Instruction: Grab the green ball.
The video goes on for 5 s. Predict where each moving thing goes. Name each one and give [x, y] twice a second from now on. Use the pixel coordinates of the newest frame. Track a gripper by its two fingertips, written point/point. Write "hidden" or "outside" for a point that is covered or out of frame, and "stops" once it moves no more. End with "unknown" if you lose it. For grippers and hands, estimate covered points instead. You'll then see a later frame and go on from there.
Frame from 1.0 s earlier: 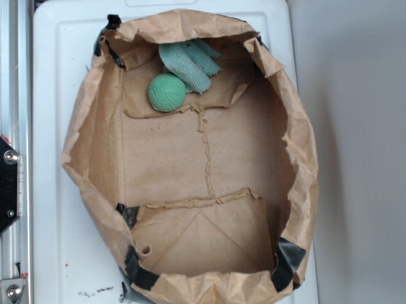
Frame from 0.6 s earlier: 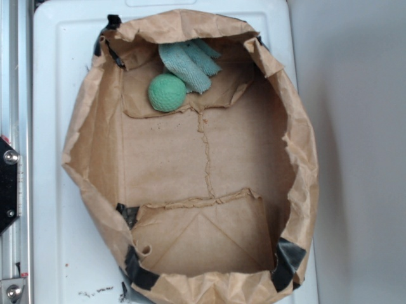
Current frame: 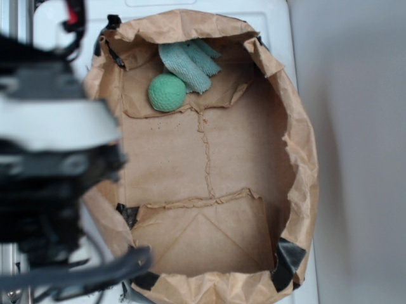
black robot gripper: outside [121, 99]/[196, 104] [138, 89]/[209, 92] [141, 90]/[211, 91] [152, 96]/[222, 85] [158, 103]/[207, 70] [157, 101]/[202, 63] [154, 95]/[197, 58] [148, 100]/[193, 66] [148, 100]/[193, 67] [145, 100]/[188, 68]

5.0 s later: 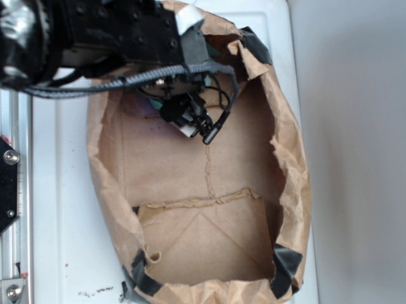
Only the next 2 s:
green ball: [167, 92] [167, 92] [167, 92] [168, 102] [169, 111]
black robot gripper: [145, 100]/[188, 68] [146, 104]/[189, 74] [151, 101]/[183, 82] [150, 110]/[186, 92] [148, 118]/[188, 102]

